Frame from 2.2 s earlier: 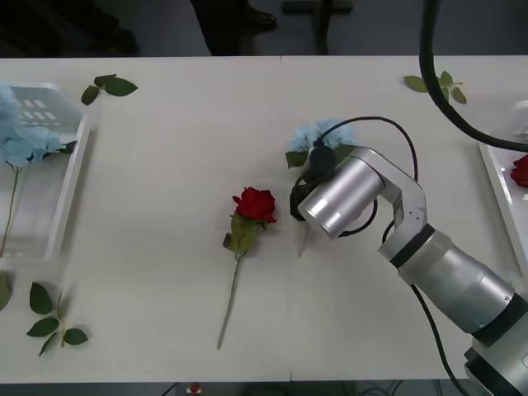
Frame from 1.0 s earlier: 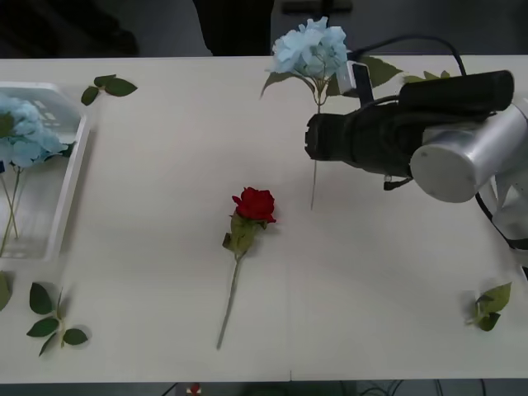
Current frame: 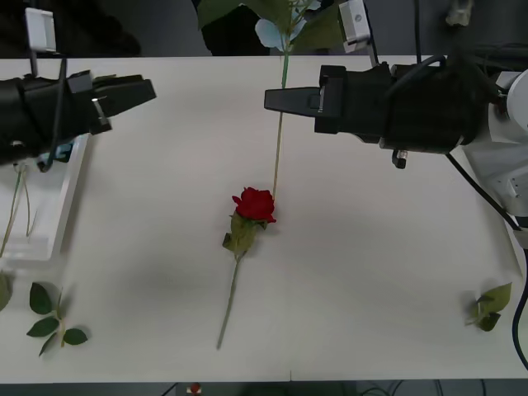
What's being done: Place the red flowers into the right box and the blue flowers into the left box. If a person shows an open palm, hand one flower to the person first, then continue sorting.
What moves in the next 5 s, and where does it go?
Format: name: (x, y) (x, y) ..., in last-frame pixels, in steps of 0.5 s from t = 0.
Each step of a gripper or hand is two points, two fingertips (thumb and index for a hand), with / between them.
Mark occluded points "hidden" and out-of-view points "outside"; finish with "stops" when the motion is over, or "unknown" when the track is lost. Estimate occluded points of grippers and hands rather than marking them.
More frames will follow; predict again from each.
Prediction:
blue hydrangea flower: (283, 64) (284, 66) (284, 66) (284, 66) (279, 63) (260, 54) (231, 46) (143, 40) (15, 40) hidden hidden
left gripper: (142, 82)/(154, 89) (255, 107)/(270, 124) (270, 162)/(286, 185) (300, 159)/(319, 174) (302, 162)/(308, 166) (286, 153)/(292, 158) (258, 144)/(263, 148) (160, 132)/(165, 135) (15, 133)/(19, 136) outside outside
right gripper: (266, 97)/(264, 101) (266, 100)/(264, 104) (266, 100)/(264, 104) (266, 100)/(264, 104) (267, 100)/(263, 104) (269, 99)/(259, 101) (274, 103)/(259, 104) (300, 121)/(288, 132) (368, 120)/(358, 170) (416, 113)/(413, 168) (464, 106)/(469, 167)

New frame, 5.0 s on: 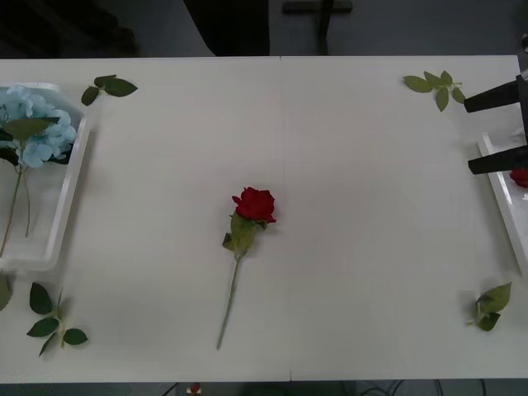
red rose: (243, 252) (243, 252) (243, 252) (243, 252) (243, 252) (243, 252) (243, 252) (243, 252) (243, 252) (240, 250) (225, 243)
left gripper: outside outside (16, 133)/(18, 181) (144, 144)/(149, 156) (238, 179)/(245, 186) (252, 229)/(266, 239) (239, 229)/(259, 239) (239, 229)/(260, 239) (235, 229)/(263, 239) (234, 227)/(260, 236) (235, 226)/(242, 230)
human hand: outside outside outside (252, 88)/(290, 120) (260, 125)/(295, 154) (258, 129)/(290, 158) (252, 131)/(284, 158) (254, 131)/(287, 158) (256, 132)/(289, 159) (258, 133)/(290, 159) (265, 132)/(296, 158)

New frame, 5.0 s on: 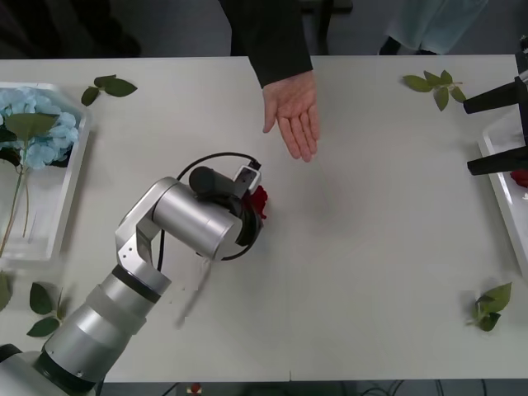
red rose: (225, 243) (200, 212) (188, 152) (202, 76) (240, 56) (291, 59) (304, 68) (304, 68) (304, 68) (317, 62) (330, 54)
left gripper: (235, 226)/(242, 230) (214, 188)/(220, 192) (203, 132)/(208, 137) (215, 45)/(220, 51) (245, 22)/(250, 28) (292, 21)/(297, 26) (311, 27)/(316, 33) (311, 27)/(316, 33) (309, 25)/(317, 33) (239, 84)/(254, 99) (175, 129)/(194, 150)
right gripper: (464, 106)/(468, 167) (464, 106)/(468, 167) (464, 106)/(468, 167) (455, 134)/(461, 191) (427, 140)/(433, 188) (351, 131)/(355, 166) (330, 133)/(328, 163) (311, 134)/(309, 151) (310, 140)/(309, 144) (322, 133)/(321, 137) (332, 112)/(331, 116)
human hand: (265, 132)/(296, 158) (264, 131)/(294, 157) (259, 131)/(288, 157) (251, 131)/(279, 158) (252, 131)/(280, 158) (249, 131)/(276, 158) (248, 132)/(274, 159) (248, 132)/(274, 160) (248, 132)/(272, 159) (248, 129)/(268, 156) (248, 127)/(265, 154)

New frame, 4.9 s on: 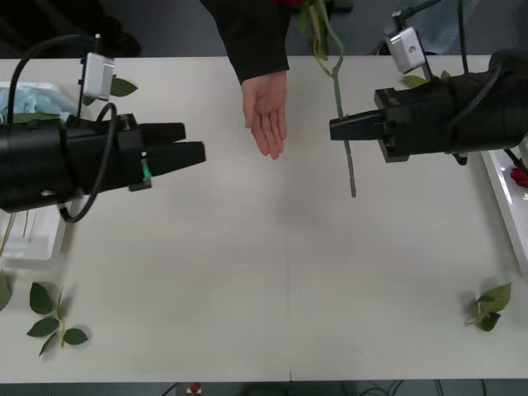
red rose: (327, 58) (343, 40) (349, 31) (347, 33) hidden hidden hidden hidden hidden hidden hidden
left gripper: (184, 131)/(205, 152) (140, 122)/(151, 143) (116, 114)/(122, 135) (120, 114)/(126, 134) (130, 126)/(136, 147) (134, 131)/(140, 152) (134, 132)/(140, 152) (134, 132)/(140, 151) (134, 133)/(140, 151) (140, 134)/(148, 152) (141, 134)/(149, 153)
right gripper: (331, 127)/(330, 131) (339, 53)/(336, 57) (339, 11)/(335, 16) (350, 5)/(327, 27) (353, 1)/(320, 38) (353, 49)/(334, 99) (398, 87)/(394, 140) (440, 104)/(445, 157) (451, 101)/(455, 153) stops

